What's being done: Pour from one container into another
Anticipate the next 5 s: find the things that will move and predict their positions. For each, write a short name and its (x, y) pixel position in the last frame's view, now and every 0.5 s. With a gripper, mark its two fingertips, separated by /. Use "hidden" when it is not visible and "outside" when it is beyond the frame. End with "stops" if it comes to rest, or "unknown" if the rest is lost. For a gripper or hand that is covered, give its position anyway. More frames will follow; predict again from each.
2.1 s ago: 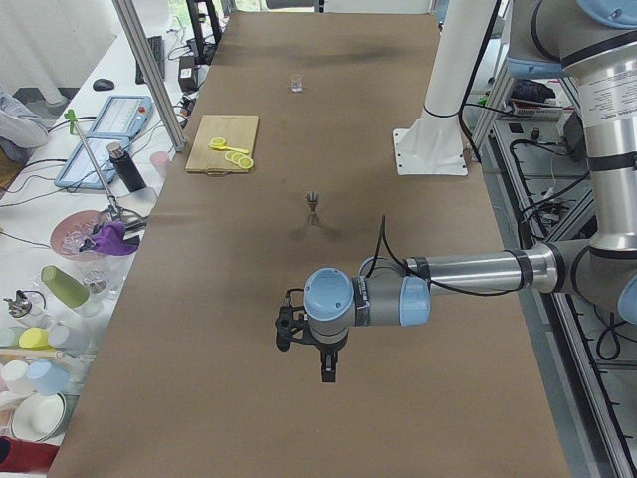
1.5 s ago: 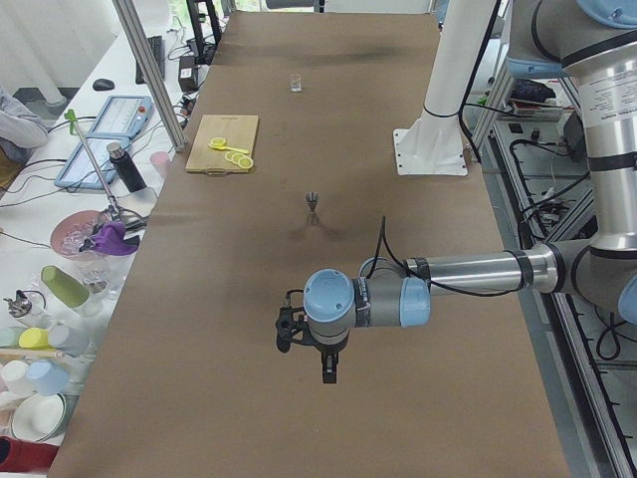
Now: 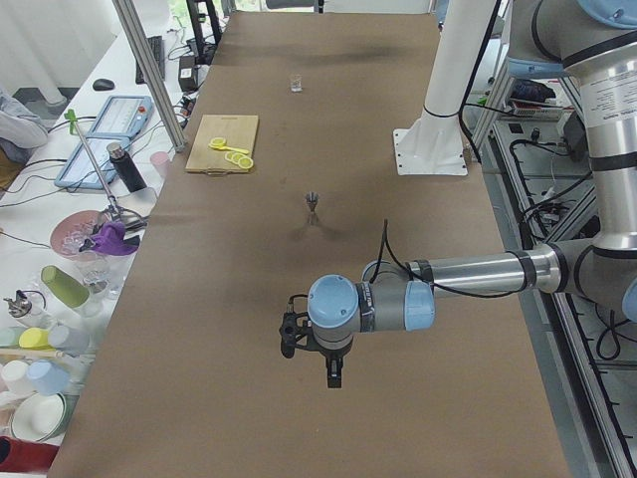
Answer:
robot's right gripper: (322, 15)/(321, 7) (322, 15)/(321, 7) (322, 15)/(321, 8) (322, 16)/(322, 8) (322, 16)/(322, 8) (322, 16)/(322, 8) (323, 16)/(322, 8) (320, 17)/(320, 9) (302, 19)/(300, 11) (289, 21)/(283, 13) (290, 28)/(281, 21)

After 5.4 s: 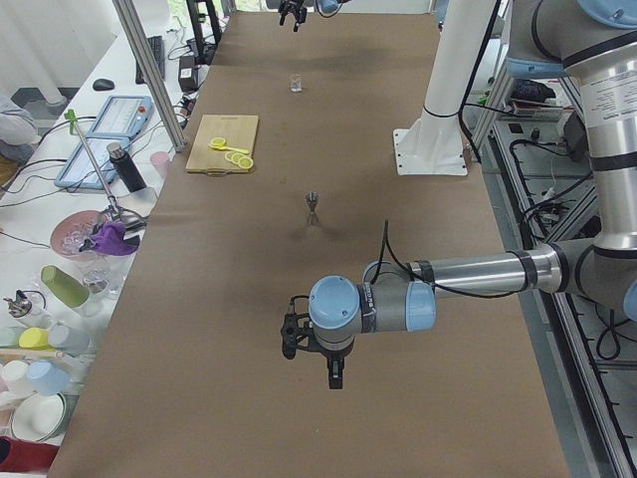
robot's left gripper: (336, 378)/(337, 340) (336, 377)/(336, 339) (341, 378)/(340, 339) (330, 354)/(333, 315) (322, 333)/(337, 299) (319, 299)/(344, 275) (326, 290)/(354, 273) (332, 292)/(360, 277) (313, 278)/(337, 263) (313, 253)/(335, 239) (323, 240)/(341, 224)
robot's right gripper: (295, 34)/(282, 28) (302, 45)/(287, 41) (313, 52)/(297, 51) (317, 56)/(299, 55) (313, 61)/(295, 60) (308, 64)/(290, 62) (307, 68)/(289, 67) (306, 76)/(288, 75) (307, 83)/(290, 80) stops

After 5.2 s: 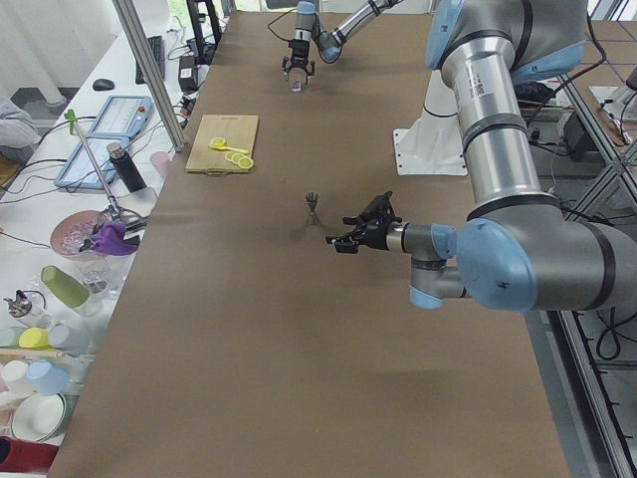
robot's left gripper: (327, 238)/(343, 221) (338, 232)/(351, 212) (349, 228)/(361, 208) (352, 224)/(362, 204) (348, 222)/(357, 202) (342, 230)/(347, 210) (331, 226)/(333, 206) (314, 221)/(315, 203) (306, 218)/(307, 201) (306, 218)/(306, 203) (305, 214)/(305, 207)
robot's right gripper: (307, 86)/(289, 84) (306, 88)/(289, 86) (305, 90)/(289, 87) (302, 91)/(291, 89) (301, 90)/(291, 89) (296, 86)/(287, 84) stops

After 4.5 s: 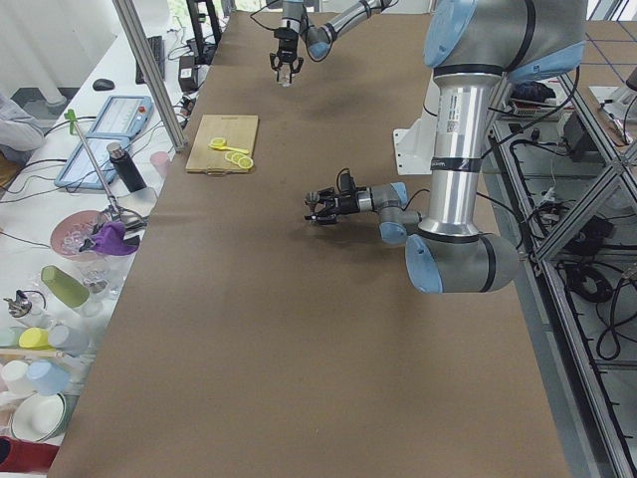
small clear glass cup: (285, 77) (286, 76) (287, 76) (289, 76) (293, 69) (297, 66) (301, 64) (299, 63) (297, 63) (291, 66) (282, 74)
steel jigger: (313, 208) (312, 197) (311, 186) (311, 175) (302, 121) (296, 104) (291, 92) (289, 98) (288, 105) (288, 109) (289, 111)
robot's left gripper: (306, 218)/(306, 203) (305, 213)/(305, 208) (304, 201)/(304, 197) (301, 157)/(302, 154) (293, 121)/(295, 118) (284, 100)/(287, 98) (283, 95)/(286, 92) (282, 106)/(284, 103) (282, 113)/(284, 110) stops
robot's right gripper: (291, 86)/(280, 84) (293, 87)/(282, 86) (294, 85)/(284, 84) (295, 83)/(284, 81) (300, 78)/(288, 77) (306, 74)/(294, 73) (309, 73)/(297, 73) (311, 68)/(299, 67) (306, 69)/(294, 68) (293, 78)/(281, 77) (290, 83)/(277, 83)

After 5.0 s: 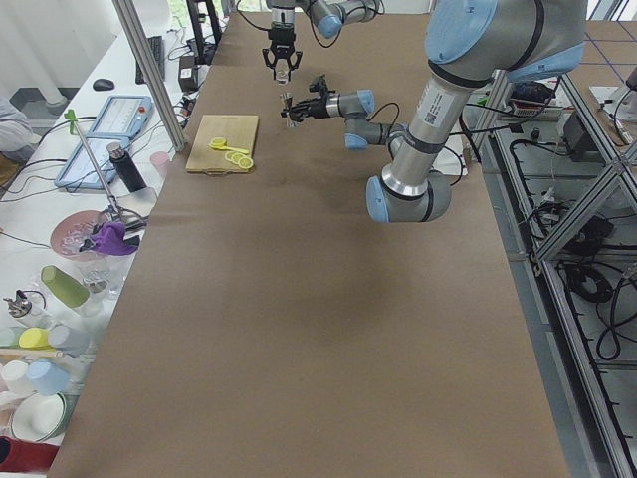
small clear glass cup: (282, 74) (284, 75) (284, 79) (283, 83) (282, 86) (279, 86) (280, 86) (282, 86) stops

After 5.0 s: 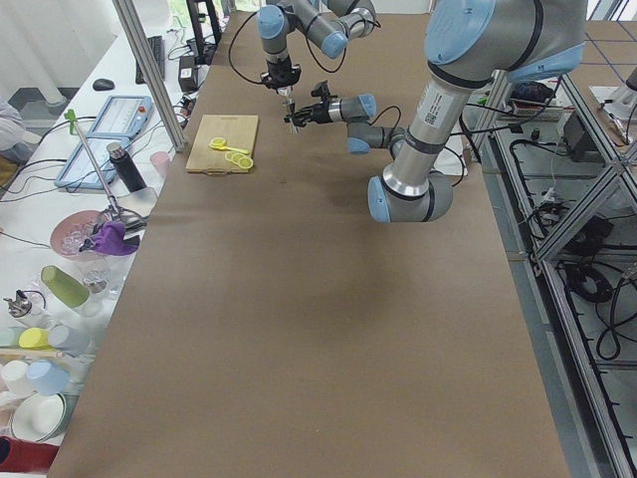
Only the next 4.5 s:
small clear glass cup: (285, 90) (284, 86) (284, 83) (284, 80) (283, 70) (282, 59) (283, 56) (285, 60) (287, 64) (290, 69)
steel jigger: (292, 116) (292, 116) (292, 116) (292, 116) (289, 119) (287, 121) (280, 130) (268, 144) (265, 167) (268, 197)
robot's left gripper: (286, 121)/(287, 118) (286, 121)/(288, 119) (286, 121)/(288, 119) (286, 121)/(288, 119) (286, 122)/(288, 119) (282, 126)/(284, 124) (268, 128)/(269, 126) (254, 134)/(257, 131) (257, 175)/(260, 172) (262, 207)/(265, 203)
robot's right gripper: (292, 91)/(280, 94) (292, 91)/(280, 94) (291, 88)/(279, 92) (291, 85)/(279, 88) (285, 71)/(273, 73) (288, 61)/(276, 62) (291, 67)/(279, 66) (291, 69)/(280, 68) (293, 73)/(282, 72) (297, 79)/(286, 77)

